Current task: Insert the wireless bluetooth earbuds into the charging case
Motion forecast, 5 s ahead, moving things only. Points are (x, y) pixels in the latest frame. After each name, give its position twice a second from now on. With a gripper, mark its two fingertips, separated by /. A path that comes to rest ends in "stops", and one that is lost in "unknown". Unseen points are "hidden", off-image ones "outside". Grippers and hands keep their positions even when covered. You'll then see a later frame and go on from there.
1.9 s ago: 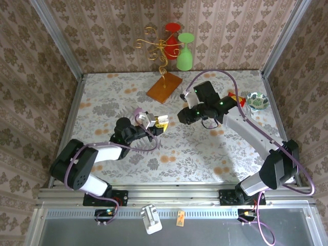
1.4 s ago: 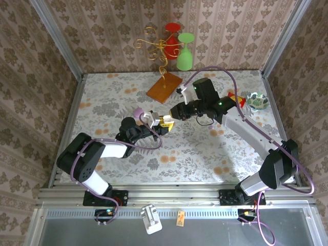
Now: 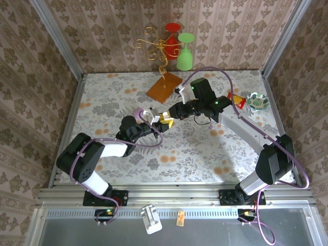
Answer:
white charging case: (168, 115) (167, 115) (166, 113) (164, 111) (157, 111) (148, 110) (147, 112) (148, 113) (147, 115) stops
white earbud: (168, 114) (167, 113) (167, 111) (167, 109) (166, 114) (166, 124) (165, 126) stops
robot's left gripper: (171, 117)/(172, 120) (170, 116)/(172, 119) (170, 115)/(171, 118) (169, 113)/(170, 116) (156, 111)/(158, 114) (149, 111)/(151, 113) (151, 113)/(153, 116) (152, 114)/(154, 117) (150, 115)/(153, 118) stops
robot's right gripper: (168, 113)/(170, 112) (167, 112)/(169, 112) (167, 113)/(169, 112) (169, 112)/(176, 110) (171, 114)/(179, 112) (168, 121)/(176, 120) (160, 120)/(166, 119) (163, 129)/(169, 127) (163, 124)/(170, 121) (160, 126)/(166, 124) (162, 127)/(168, 125)

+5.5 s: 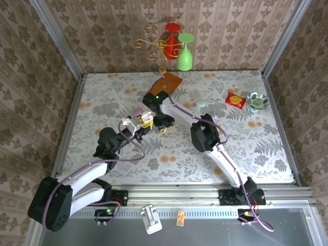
white charging case: (147, 117) (147, 117) (148, 118) (150, 119) hidden hidden hidden hidden hidden hidden (158, 126)
white earbud: (165, 130) (166, 131) hidden hidden hidden hidden hidden hidden hidden hidden (158, 126)
robot's left gripper: (149, 117)/(152, 120) (149, 117)/(152, 120) (151, 118)/(153, 121) (152, 120)/(154, 122) (154, 122)/(156, 125) (155, 122)/(157, 125) (155, 122)/(157, 125) (156, 122)/(157, 125) (156, 121)/(157, 124) (157, 123)/(159, 126) (160, 126)/(161, 130)
robot's right gripper: (164, 129)/(168, 127) (165, 129)/(168, 128) (170, 117)/(173, 116) (160, 111)/(162, 109) (153, 116)/(155, 113) (151, 117)/(153, 115) (150, 119)/(152, 117) (150, 122)/(153, 115) (157, 118)/(166, 108) (158, 108)/(168, 102) (159, 117)/(169, 112)

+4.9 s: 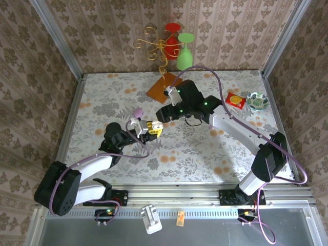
white charging case: (157, 125) (159, 128) (160, 132) (160, 133) (160, 130) (161, 127) (167, 119) (177, 112) (180, 110) hidden hidden
robot's left gripper: (160, 125)/(161, 129) (159, 123)/(161, 127) (163, 133)/(163, 136) (164, 134)/(165, 137) (165, 130)/(165, 134) (165, 130)/(165, 134) (156, 116)/(162, 132) (132, 113)/(148, 123) (117, 112)/(134, 115) (125, 111)/(138, 116) (130, 113)/(139, 117)
robot's right gripper: (158, 116)/(168, 111) (164, 123)/(172, 117) (166, 129)/(166, 121) (163, 131)/(163, 124) (163, 134)/(162, 127) (162, 131)/(162, 128) (166, 121)/(167, 119) (175, 109)/(177, 109) (180, 106)/(188, 108) (178, 111)/(188, 110) (178, 114)/(188, 113)

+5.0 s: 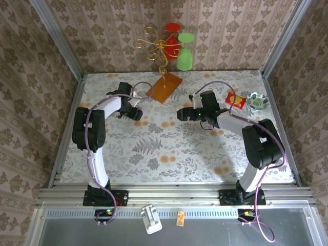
purple charging case: (138, 112) (139, 111) (150, 110) (163, 117) (166, 120) (166, 109) (161, 103) (159, 105) stops
robot's left gripper: (130, 113)/(139, 117) (136, 114)/(139, 116) (147, 113)/(150, 116) (164, 117)/(165, 122) (163, 120)/(164, 124) (161, 108)/(167, 122) (158, 97)/(164, 111) (162, 102)/(165, 111) (164, 104)/(166, 113) (164, 105)/(167, 116) (164, 106)/(166, 117)
robot's right gripper: (178, 114)/(188, 113) (177, 114)/(188, 113) (174, 111)/(183, 113) (164, 117)/(170, 121) (167, 118)/(168, 120) (169, 108)/(170, 110) (164, 102)/(164, 105) stops

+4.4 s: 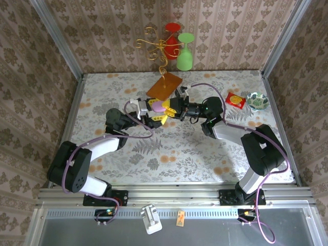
purple charging case: (158, 106) (159, 105) (160, 105) (160, 106) (161, 108) (161, 110) (159, 112) stops
robot's left gripper: (164, 104)/(167, 116) (164, 106)/(166, 117) (162, 104)/(166, 116) (161, 102)/(165, 113) (162, 105)/(164, 112) (161, 108)/(162, 115) (160, 111)/(162, 117) (160, 112)/(162, 118) (161, 112)/(162, 118) (162, 115)/(163, 121) (162, 115)/(163, 121)
robot's right gripper: (163, 105)/(162, 107) (163, 104)/(162, 106) (164, 103)/(163, 106) (164, 105)/(163, 107) (164, 105)/(163, 108) (168, 102)/(171, 106) (161, 117)/(167, 107) (161, 115)/(169, 107) (162, 110)/(170, 104) (164, 108)/(170, 101) (165, 110)/(166, 109)

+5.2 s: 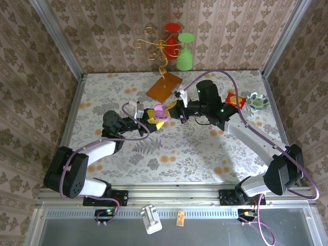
purple charging case: (161, 113) (162, 113) (162, 112) (162, 111) (160, 109) (157, 105) stops
robot's left gripper: (162, 115)/(163, 121) (163, 114)/(164, 122) (163, 112)/(164, 122) (164, 114)/(164, 120) (159, 107)/(161, 112) stops
robot's right gripper: (166, 111)/(166, 110) (167, 110)/(167, 110) (167, 109)/(167, 109) (167, 109)/(167, 108) (172, 112)/(181, 102) (202, 107)/(214, 108) (201, 120)/(213, 121) (201, 125)/(212, 127) (200, 131)/(211, 133) (200, 131)/(212, 133) (203, 124)/(215, 126)

